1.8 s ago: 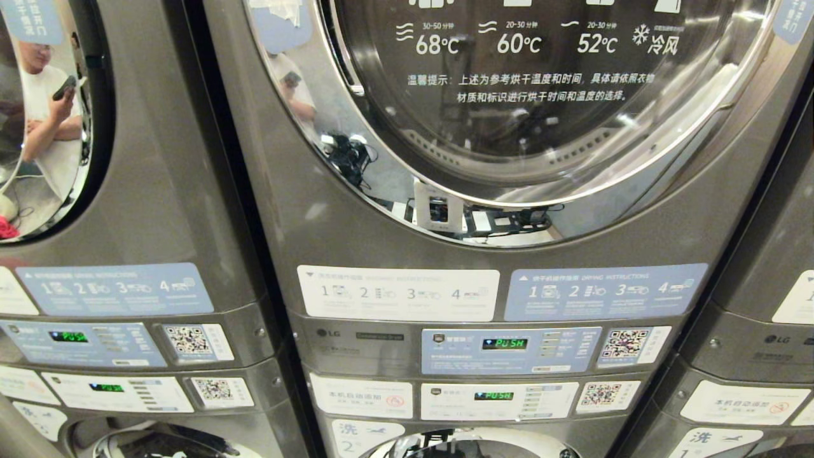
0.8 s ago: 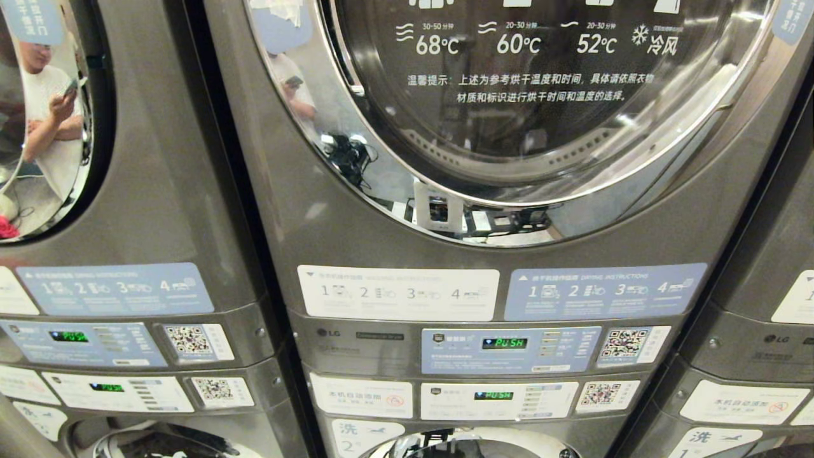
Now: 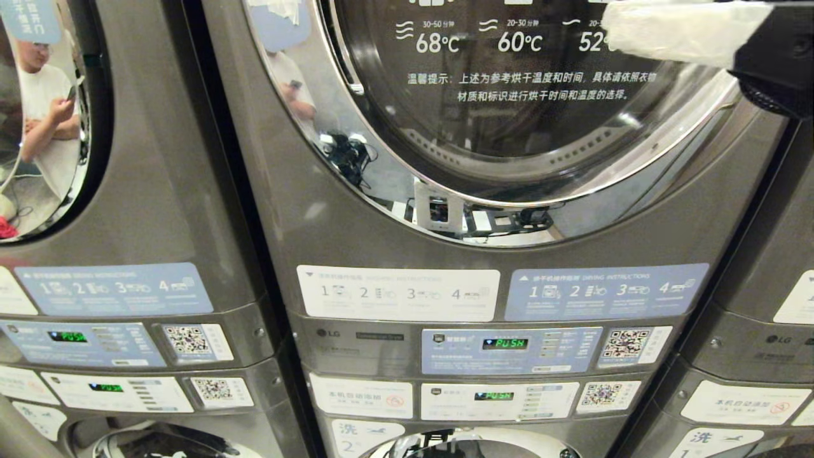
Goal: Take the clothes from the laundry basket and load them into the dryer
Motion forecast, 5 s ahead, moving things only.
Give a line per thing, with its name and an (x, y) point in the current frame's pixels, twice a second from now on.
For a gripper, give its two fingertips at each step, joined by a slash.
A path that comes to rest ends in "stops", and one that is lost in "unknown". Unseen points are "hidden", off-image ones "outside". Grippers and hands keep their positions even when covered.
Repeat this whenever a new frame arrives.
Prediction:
robot's right gripper: outside outside outside outside (248, 28)/(356, 26) (259, 53)/(360, 42) (255, 73)/(353, 59) (232, 66)/(335, 53) (224, 33)/(339, 34) (271, 68)/(379, 58) outside

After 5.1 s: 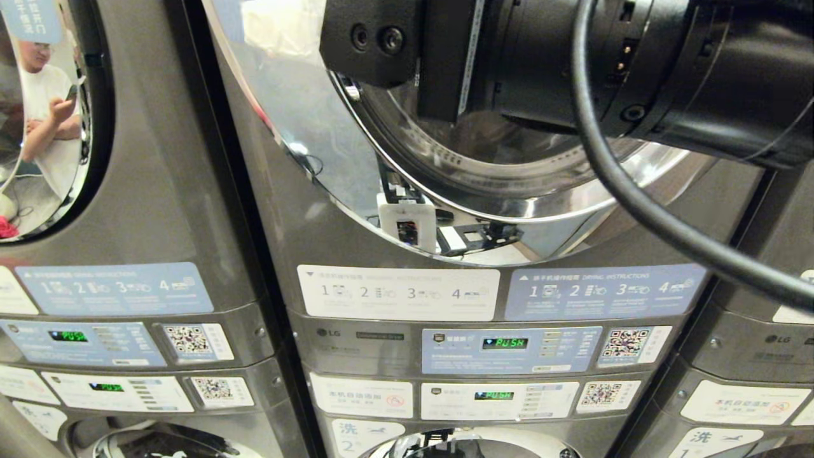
round glass dryer door: (502, 80) (502, 80) (502, 80) (484, 93) (463, 109) stops
robot's right gripper: outside (242, 46)/(357, 42) (223, 72)/(342, 60) (184, 100)/(337, 74) (298, 169)/(419, 95) outside/(589, 16) outside (813, 408)/outside outside outside outside

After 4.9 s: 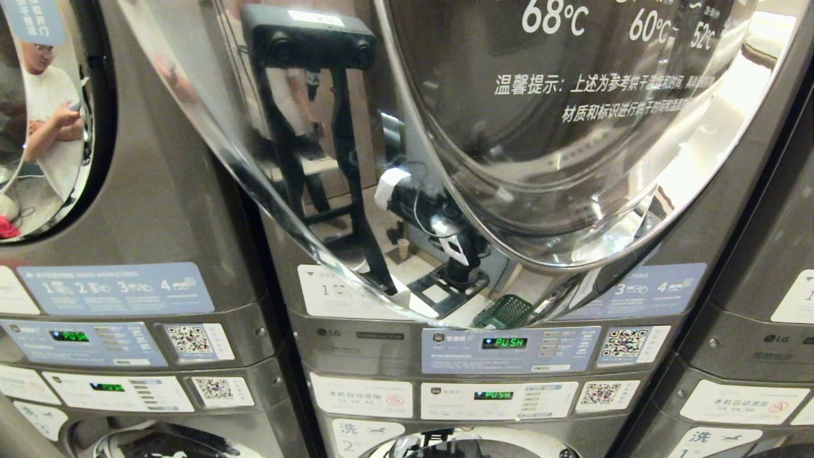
round glass dryer door: (460, 112) (491, 99) (498, 88) (503, 77) (460, 74) (358, 73) (276, 73) (223, 73) (211, 73) stops

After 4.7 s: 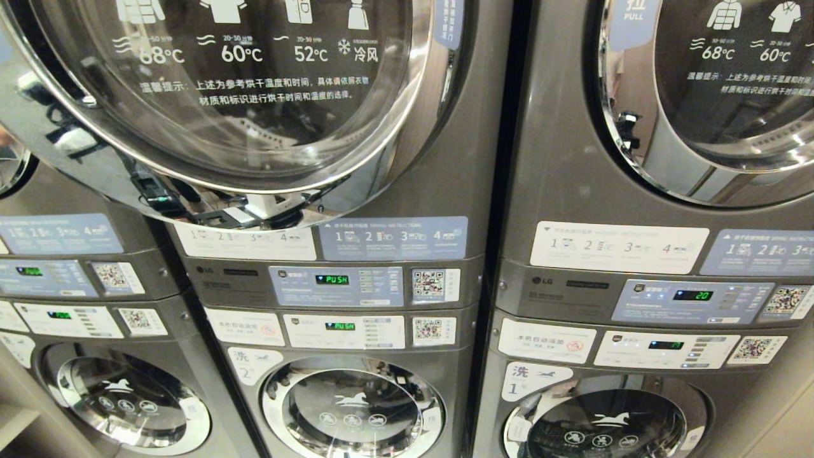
round glass dryer door: (211, 73) (211, 73) (211, 73) (210, 75) (208, 77) (207, 86) (205, 100) (204, 114) (207, 140) (214, 160) (246, 169)
robot's left gripper: outside outside (24, 122)/(25, 121) (42, 112)/(43, 112) (80, 101)/(81, 100) (73, 105)/(74, 104) (52, 118)/(52, 118) (50, 144)/(49, 143) (12, 172)/(8, 172) (24, 200)/(19, 201) (66, 231)/(64, 233)

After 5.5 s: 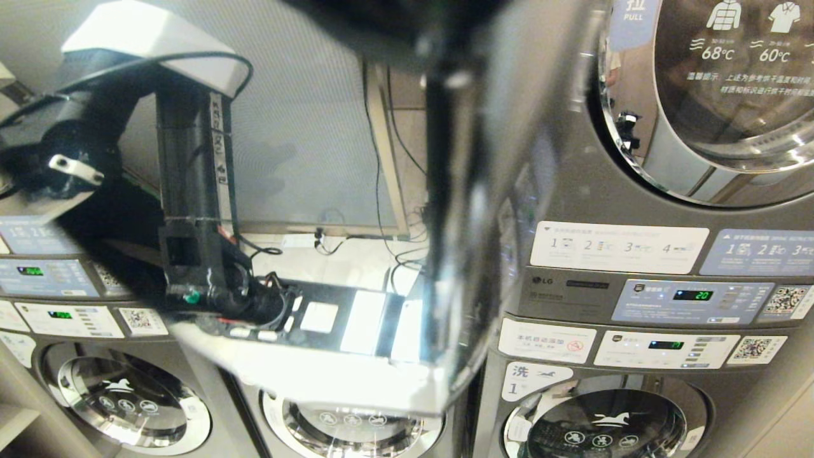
round glass dryer door: (296, 174) (433, 172) (443, 172) (443, 172) (443, 172) (442, 167) (438, 144) (428, 133) (424, 129) stops
robot's left gripper: outside (13, 399)/(17, 400) outside outside outside outside outside outside outside outside (245, 91)/(244, 91)

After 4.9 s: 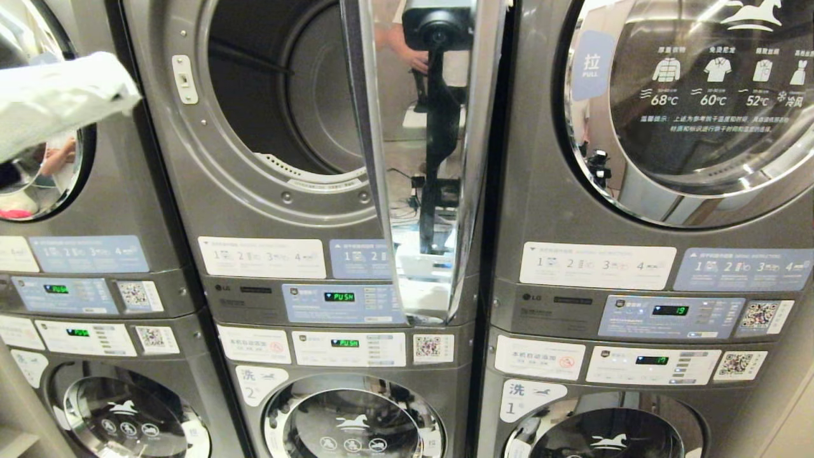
round glass dryer door: (424, 129) (424, 129) (519, 126) (620, 124) (641, 109) (641, 102) (641, 102) stops
robot's left gripper: (195, 84)/(193, 84) (355, 119)/(355, 120) (471, 127)/(473, 128) (605, 117)/(609, 118) (405, 134)/(407, 135) (166, 290)/(168, 291) (59, 416)/(63, 416) outside outside outside outside

